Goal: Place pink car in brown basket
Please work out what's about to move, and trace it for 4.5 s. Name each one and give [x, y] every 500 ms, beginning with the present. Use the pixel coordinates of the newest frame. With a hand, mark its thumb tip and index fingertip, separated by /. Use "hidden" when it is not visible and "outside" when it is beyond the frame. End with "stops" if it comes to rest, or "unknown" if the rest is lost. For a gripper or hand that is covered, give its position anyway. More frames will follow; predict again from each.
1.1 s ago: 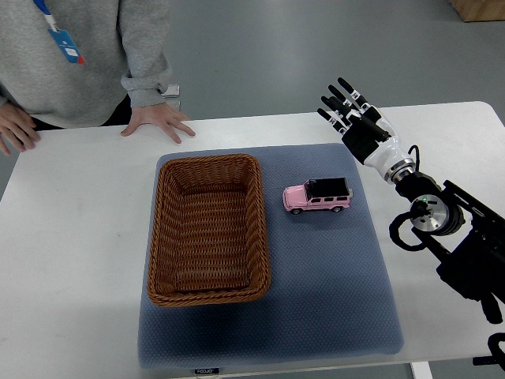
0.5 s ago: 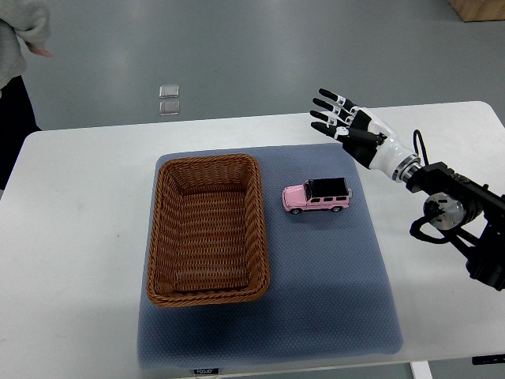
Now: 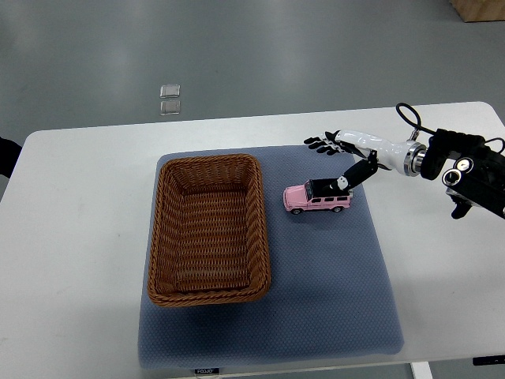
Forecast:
pink toy car: [317, 196] [317, 196] [317, 196] [329, 168] [305, 153] [246, 167] [219, 189] [211, 216] [208, 227] [208, 227]
black and white robot hand: [333, 187]/[309, 145] [326, 209]/[308, 163] [324, 212]/[305, 176] [338, 182]/[321, 150] [317, 166]/[299, 133] [261, 181]/[242, 146] [233, 202]/[217, 167] [230, 220]/[211, 183] [258, 166]/[254, 127] [336, 117]/[338, 80]

